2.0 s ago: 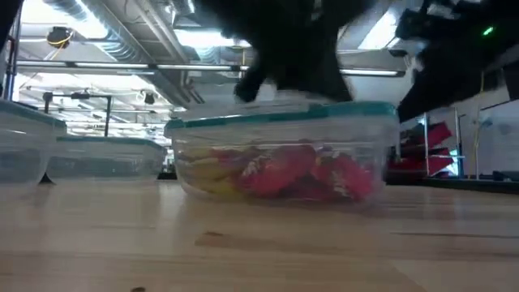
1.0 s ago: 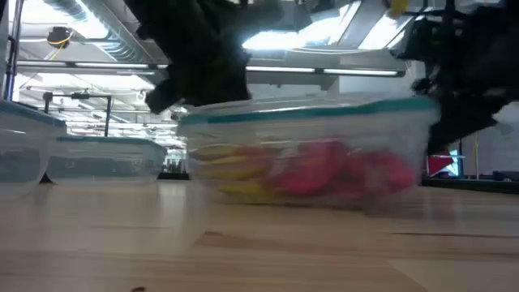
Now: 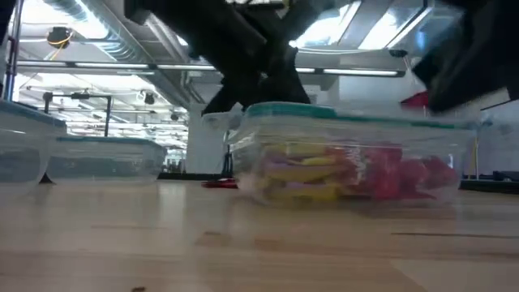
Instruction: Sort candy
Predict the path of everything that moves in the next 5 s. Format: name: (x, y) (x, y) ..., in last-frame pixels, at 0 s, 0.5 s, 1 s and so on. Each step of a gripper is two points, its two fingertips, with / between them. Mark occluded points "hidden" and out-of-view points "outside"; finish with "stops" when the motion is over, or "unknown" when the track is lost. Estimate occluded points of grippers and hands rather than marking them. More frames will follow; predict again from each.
clear teal-lidded container with candy: (350, 154) (350, 157) (343, 157) (332, 156) (320, 154) (316, 154) (322, 155) (354, 156) (372, 152) (390, 148) (397, 146)
left gripper: (204, 118)/(308, 115) (223, 142)/(342, 121) (234, 136)/(353, 114) (241, 110)/(348, 98) (248, 85)/(344, 82) (226, 116)/(304, 118) (242, 117)/(332, 117) (245, 113)/(360, 112) (234, 103)/(343, 104) (222, 93)/(327, 96) (222, 93)/(323, 96)
right gripper: (431, 111)/(414, 71) (416, 148)/(409, 130) (420, 149)/(412, 139) (436, 126)/(421, 113) (453, 103)/(430, 88) (417, 151)/(412, 142) (410, 146)/(404, 136) (410, 117)/(402, 105) (415, 114)/(405, 102) (420, 111)/(408, 99) (430, 109)/(418, 97)

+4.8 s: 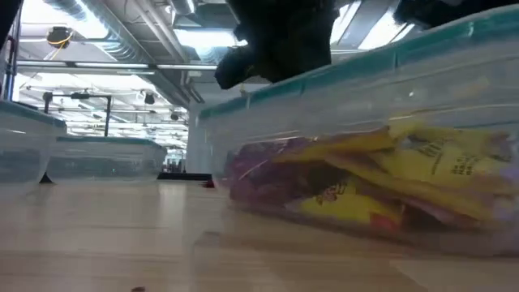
clear teal-lidded container with candy: (397, 146) (397, 146) (366, 149) (347, 153) (391, 146) (428, 146) (453, 154) (477, 161) (490, 164) (495, 163) (499, 163)
left gripper: (221, 87)/(324, 93) (224, 102)/(321, 100) (219, 111)/(307, 110) (230, 122)/(314, 120) (243, 108)/(335, 100) (225, 89)/(329, 85) (188, 71)/(303, 77) (151, 54)/(276, 69) (126, 38)/(246, 55) (109, 24)/(212, 37) (96, 12)/(185, 23)
right gripper: (430, 109)/(418, 97) outside (499, 134)/(483, 118) (463, 140)/(453, 129) outside outside outside outside outside outside outside

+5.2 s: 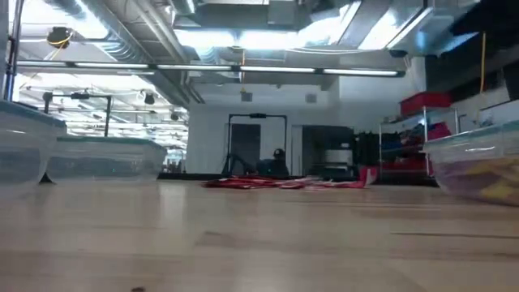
empty clear teal-lidded container: (8, 149) (8, 149) (69, 148) (130, 145) (136, 144) (137, 144) (140, 144) (148, 144) (165, 144) (191, 151) (185, 152)
left gripper: outside outside (20, 53)/(101, 83) (100, 57)/(196, 65) (106, 82)/(195, 80) (99, 82)/(187, 80) (106, 82)/(190, 80) (122, 83)/(196, 81) (134, 89)/(212, 85) (169, 93)/(280, 92) (156, 74)/(260, 91)
right gripper: outside (384, 83)/(379, 50) (368, 107)/(353, 63) (333, 128)/(330, 84) (285, 157)/(288, 130) (268, 159)/(274, 140) (294, 144)/(285, 113) (337, 124)/(302, 79) (349, 103)/(322, 92) (311, 141)/(308, 133) (304, 131)/(301, 123)

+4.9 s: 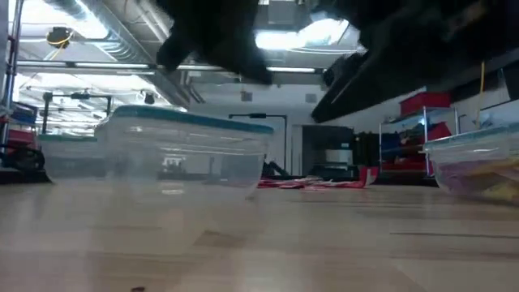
empty clear teal-lidded container: (185, 152) (185, 152) (195, 155) (203, 155) (204, 155) (206, 155) (206, 155) (207, 154) (208, 154) (215, 154) (212, 153)
left gripper: (164, 68)/(270, 83) (124, 98)/(219, 126) (131, 111)/(230, 127) (144, 118)/(243, 128) (144, 118)/(243, 128) (143, 121)/(246, 128) (140, 120)/(247, 127) (138, 117)/(247, 124) (138, 117)/(248, 123) (156, 93)/(265, 99) (161, 79)/(271, 85)
right gripper: (316, 122)/(312, 114) (257, 168)/(255, 162) (257, 161)/(255, 155) (258, 174)/(254, 161) (262, 174)/(258, 162) (265, 171)/(262, 160) (267, 171)/(264, 164) (278, 176)/(268, 165) (298, 126)/(282, 116) (329, 135)/(312, 127) (353, 158)/(334, 153)

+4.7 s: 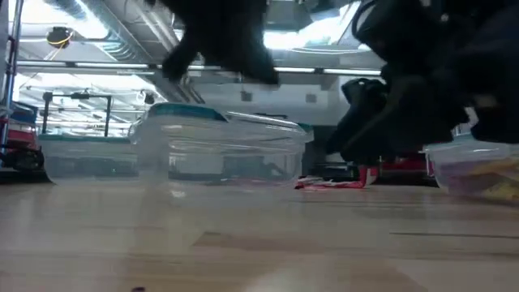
empty clear teal-lidded container: (221, 154) (207, 152) (194, 151) (180, 149) (192, 150) (196, 149) (195, 150) (193, 150) (208, 151) (227, 152) (225, 153)
left gripper: (169, 78)/(277, 84) (157, 80)/(268, 86) (144, 82)/(260, 88) (132, 84)/(251, 91) (137, 94)/(254, 96) (141, 93)/(255, 96) (142, 94)/(254, 96) (143, 98)/(252, 97) (155, 98)/(265, 99) (170, 97)/(282, 100) (161, 94)/(264, 106)
right gripper: (344, 158)/(328, 151) (358, 157)/(339, 154) (373, 157)/(350, 157) (388, 156)/(361, 161) (316, 174)/(305, 169) (315, 166)/(300, 165) (316, 163)/(300, 161) (305, 161)/(297, 154) (313, 160)/(308, 152) (326, 158)/(322, 151) (318, 159)/(314, 152)

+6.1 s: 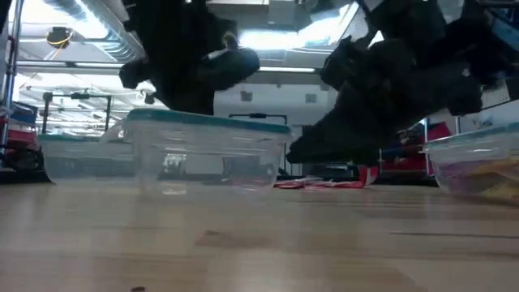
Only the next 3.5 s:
empty clear teal-lidded container: (208, 155) (211, 153) (214, 152) (225, 152) (217, 152) (217, 152) (224, 151) (231, 151)
left gripper: (125, 85)/(207, 122) (125, 90)/(214, 120) (126, 94)/(221, 118) (143, 107)/(241, 118) (137, 107)/(238, 117) (138, 108)/(238, 117) (141, 108)/(242, 117) (144, 108)/(247, 117)
right gripper: (289, 161)/(287, 154) (295, 160)/(292, 152) (301, 158)/(298, 151) (298, 175)/(295, 169) (298, 174)/(294, 168) (305, 155)/(302, 148) (323, 136)/(316, 115) (340, 118)/(331, 81)

